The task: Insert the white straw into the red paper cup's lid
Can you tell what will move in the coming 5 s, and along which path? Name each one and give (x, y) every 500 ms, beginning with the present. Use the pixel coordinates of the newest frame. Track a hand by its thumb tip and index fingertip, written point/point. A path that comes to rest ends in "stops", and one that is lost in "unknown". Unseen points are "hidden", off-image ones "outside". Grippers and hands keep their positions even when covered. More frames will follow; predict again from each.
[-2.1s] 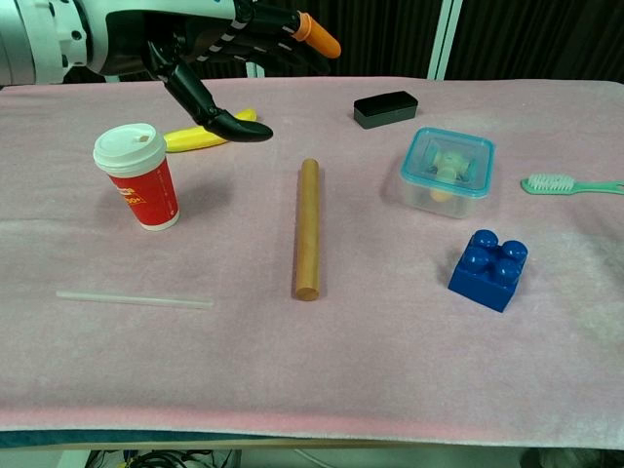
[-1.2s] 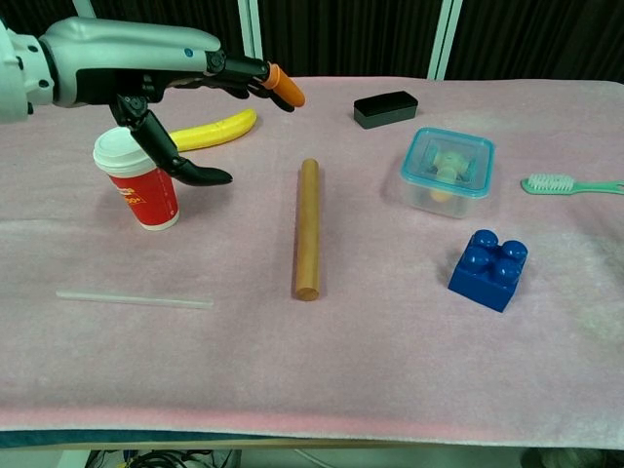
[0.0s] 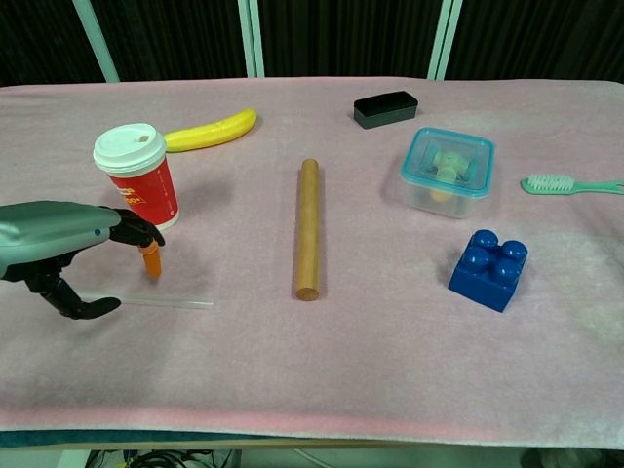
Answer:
white translucent straw: (135, 299) (135, 299) (135, 299) (135, 299) (136, 300) (137, 296) (135, 294) (135, 288) (167, 262) (235, 236) (308, 175)
five-fingered robot hand: (120, 302)/(155, 276) (144, 299)/(165, 284) (153, 303)/(167, 292) (153, 300)/(164, 292) (155, 305)/(164, 297) (153, 306)/(163, 298) (152, 306)/(161, 297) (152, 301)/(162, 294) (186, 271)/(194, 262) (252, 234)/(259, 223) (316, 162)/(322, 153)

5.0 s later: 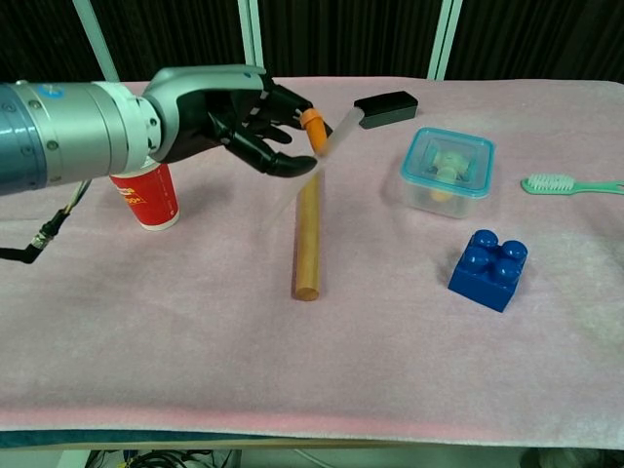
white translucent straw: (308, 175) (250, 34) (174, 10) (110, 9) (85, 29) (99, 42) (105, 46) (109, 49) (113, 51) (113, 63) (115, 91)
five-fingered robot hand: (316, 162)/(322, 153) (248, 9)/(256, 5) (166, 0)/(175, 0) (96, 0)/(106, 0) (67, 1)/(77, 0) (82, 6)/(92, 0) (88, 10)/(98, 2) (94, 16)/(103, 7) (101, 27)/(110, 18) (105, 48)/(114, 39) (108, 79)/(118, 71)

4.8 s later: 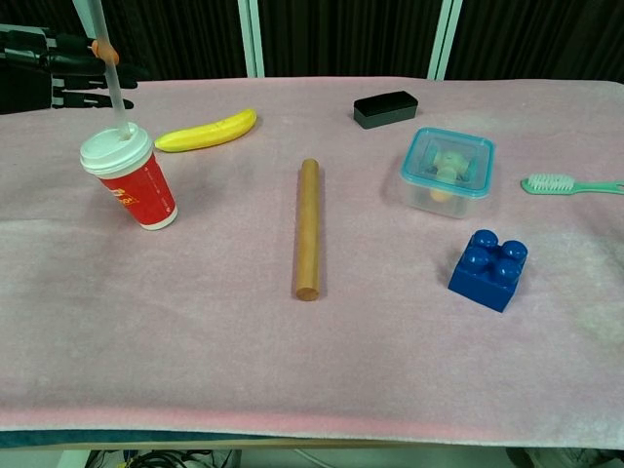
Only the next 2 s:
white translucent straw: (112, 78) (120, 111) (142, 149) stops
five-fingered robot hand: (104, 67)/(114, 58) (113, 97)/(123, 89) (116, 100)/(153, 89) (91, 78)/(132, 56) (13, 104)/(61, 51)

